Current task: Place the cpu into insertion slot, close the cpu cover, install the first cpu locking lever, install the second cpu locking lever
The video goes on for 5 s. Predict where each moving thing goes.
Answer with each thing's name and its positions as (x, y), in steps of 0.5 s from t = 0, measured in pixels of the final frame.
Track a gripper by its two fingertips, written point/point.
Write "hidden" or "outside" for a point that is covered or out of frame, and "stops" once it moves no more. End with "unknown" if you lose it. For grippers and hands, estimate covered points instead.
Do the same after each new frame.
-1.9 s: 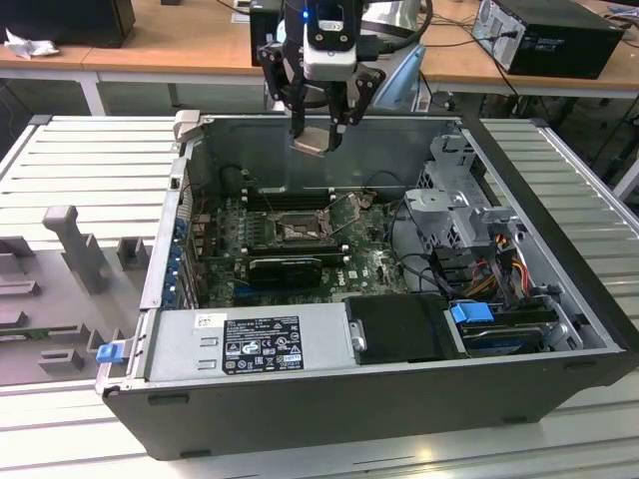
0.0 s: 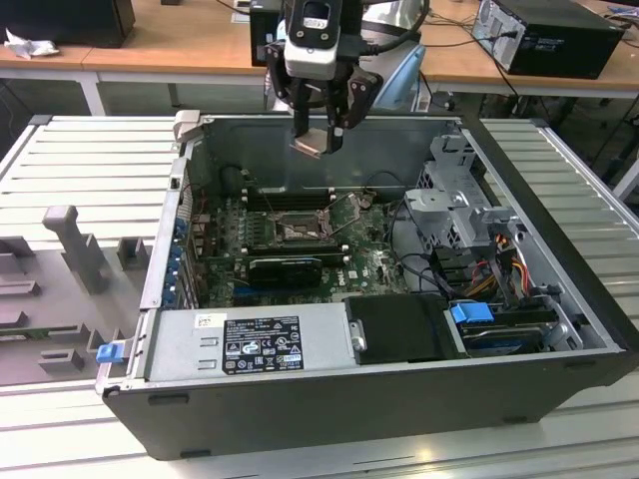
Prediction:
gripper: (331, 151)/(303, 137) (330, 152)/(305, 137) (330, 153)/(305, 137) (329, 153)/(306, 137) (328, 154)/(308, 137) (327, 155)/(309, 137) (325, 156)/(311, 137) (323, 156)/(313, 137) (322, 157)/(315, 137) (320, 158)/(316, 138) (317, 166)/(314, 146)

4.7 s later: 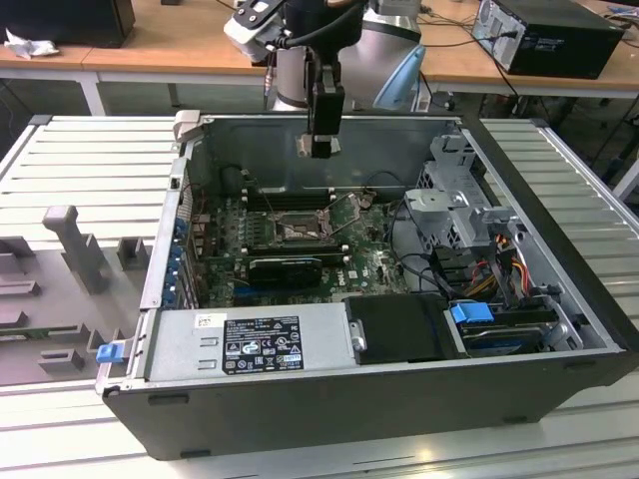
silver cpu chip: (318, 145) (315, 157) (313, 161) (312, 167) (310, 174) (310, 183) (309, 186) (308, 190) (305, 197) (304, 204) (303, 211)
gripper: (320, 158)/(316, 138) (315, 170)/(312, 150) (312, 174)/(310, 154) (312, 179)/(309, 159) (312, 186)/(309, 166) (311, 194)/(308, 174) (311, 200)/(307, 180) (309, 202)/(305, 181) (306, 209)/(303, 189) (303, 220)/(301, 200) (302, 228)/(301, 208)

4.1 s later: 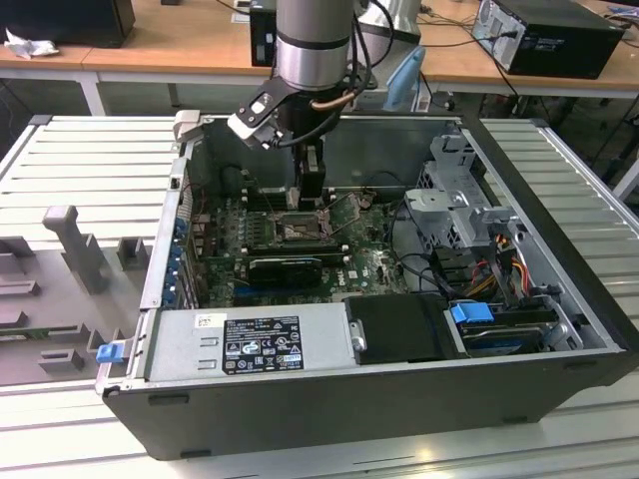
silver cpu chip: (305, 199) (304, 205) (303, 212) (302, 219) (301, 226) stops
gripper: (305, 211)/(302, 191) (303, 222)/(301, 202) (302, 230)/(300, 209) (302, 233)/(300, 213) (301, 237)/(299, 217) (301, 237)/(299, 218) (301, 238)/(299, 219) (301, 240)/(299, 217) (301, 235)/(299, 212) (300, 223)/(300, 221) (300, 221)/(300, 220)

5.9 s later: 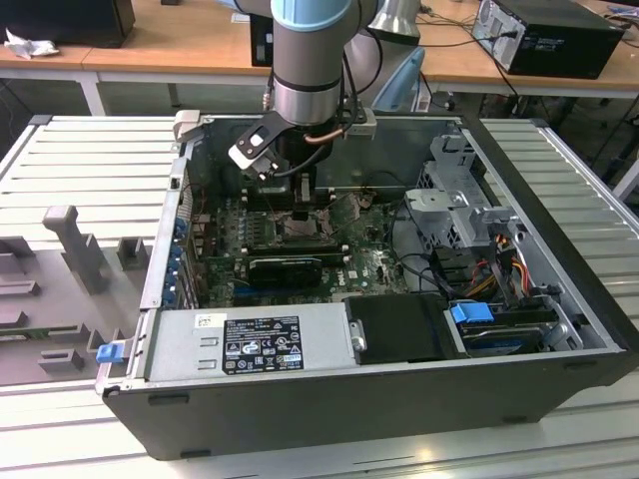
gripper: (300, 219)/(300, 219) (300, 219)/(300, 219) (300, 218)/(300, 218) (300, 217)/(300, 217) (301, 215)/(300, 214) (301, 213)/(301, 212) (301, 212)/(301, 212) (301, 210)/(301, 210) (301, 209)/(301, 209) (301, 205)/(301, 205) (302, 197)/(302, 197)

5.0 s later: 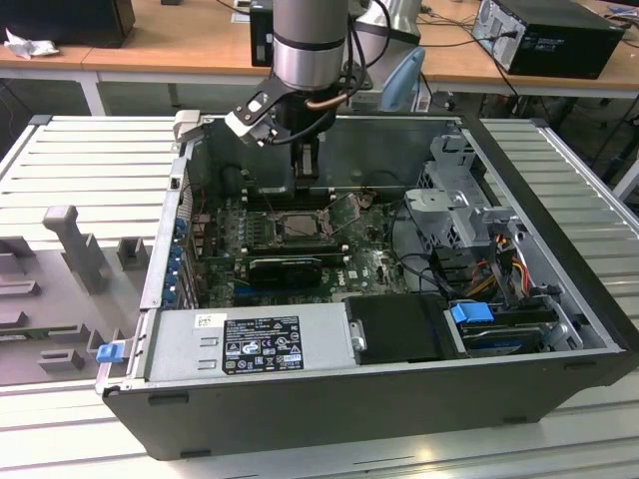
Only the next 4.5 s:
gripper: (302, 197)/(302, 197) (302, 192)/(302, 191) (303, 186)/(303, 185) (310, 188)/(310, 188) (320, 193)/(320, 192) (334, 197)/(334, 197) (344, 199)/(344, 199) (351, 202)/(351, 201) (354, 203)/(354, 203) (366, 203)/(366, 203)

